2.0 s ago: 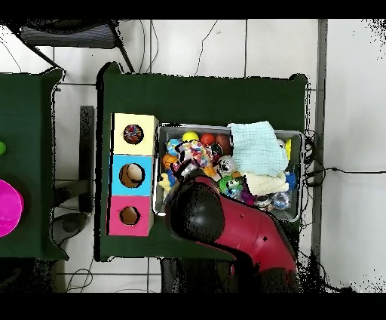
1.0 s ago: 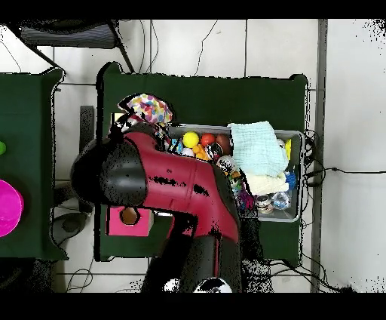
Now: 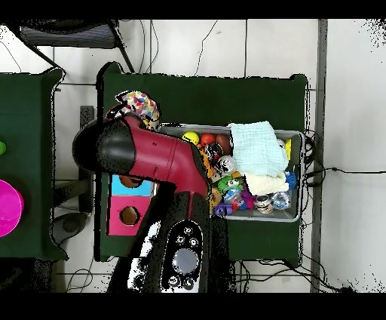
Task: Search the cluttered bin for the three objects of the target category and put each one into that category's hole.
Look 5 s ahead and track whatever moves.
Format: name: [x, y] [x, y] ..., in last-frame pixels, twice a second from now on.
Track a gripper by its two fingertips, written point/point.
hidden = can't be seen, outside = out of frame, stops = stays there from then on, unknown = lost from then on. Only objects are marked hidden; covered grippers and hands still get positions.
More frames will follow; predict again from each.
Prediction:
multicolored polka-dot cloth: [138, 112] [130, 112] [130, 113] [134, 115] [134, 121] [134, 130] [131, 137] [130, 138] [129, 132] [127, 126] [127, 125]
gripper: [141, 117]/[141, 117] [131, 117]/[131, 117] [133, 118]/[133, 118] [138, 120]/[138, 120] [139, 131]/[139, 131] [141, 144]/[141, 144] [140, 155]/[140, 155] [137, 160]/[137, 160] [136, 150]/[136, 150] [133, 136]/[133, 136] [131, 132]/[131, 132]

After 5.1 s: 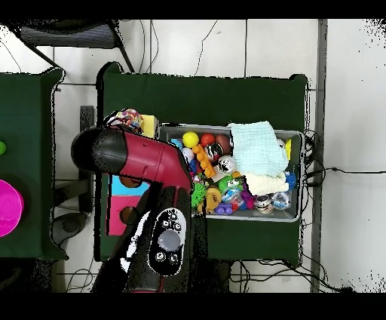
multicolored polka-dot cloth: [127, 124] [128, 124] [129, 124] [130, 126] [130, 132] [129, 133] [127, 127] [125, 118] [125, 115] [126, 122] [127, 133]
gripper: [131, 132]/[131, 132] [135, 131]/[135, 131] [137, 132]/[137, 132] [137, 136]/[137, 136] [139, 148]/[139, 148] [137, 150]/[137, 150] [136, 140]/[136, 140] [133, 124]/[133, 124] [134, 121]/[134, 121] [134, 134]/[134, 134] [130, 151]/[130, 151]

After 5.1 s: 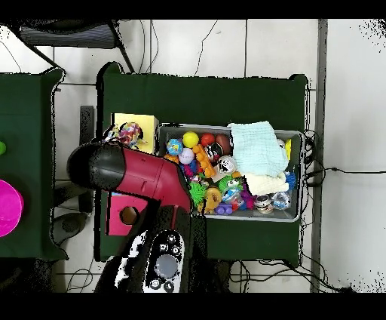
gripper: [129, 152]/[129, 152] [130, 154]/[130, 154] [136, 157]/[136, 157] [147, 150]/[147, 150] [145, 142]/[150, 148] [145, 139]/[154, 148] [145, 137]/[154, 147] [148, 139]/[158, 149] [149, 139]/[159, 149] [150, 145]/[150, 145] [137, 140]/[137, 140]

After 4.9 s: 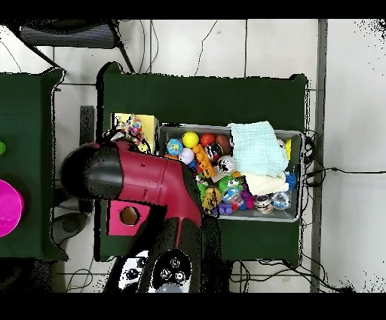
gripper: [139, 142]/[139, 142] [131, 136]/[131, 136] [140, 136]/[140, 136] [145, 132]/[145, 132] [142, 130]/[142, 130] [141, 129]/[141, 129] [141, 131]/[141, 131] [140, 136]/[140, 136] [134, 143]/[134, 143] [133, 144]/[133, 144] [141, 143]/[141, 143]

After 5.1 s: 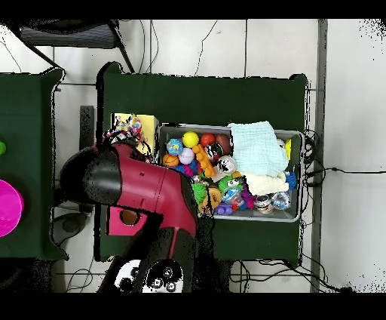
gripper: [141, 142]/[141, 142] [133, 143]/[133, 143] [129, 146]/[129, 146] [138, 145]/[138, 145] [136, 143]/[136, 143] [133, 140]/[133, 140] [131, 133]/[131, 133] [132, 133]/[132, 133] [134, 132]/[134, 132] [133, 136]/[133, 136] [132, 138]/[132, 138]

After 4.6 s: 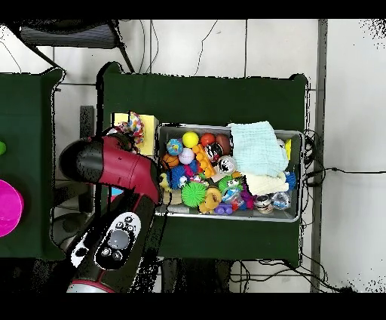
gripper: [133, 137]/[133, 137] [133, 138]/[133, 138] [134, 137]/[134, 137] [136, 138]/[136, 138] [136, 138]/[136, 138] [135, 138]/[135, 138] [132, 140]/[132, 140] [126, 144]/[126, 144] [120, 155]/[120, 155] [122, 165]/[122, 165] [127, 160]/[127, 160]

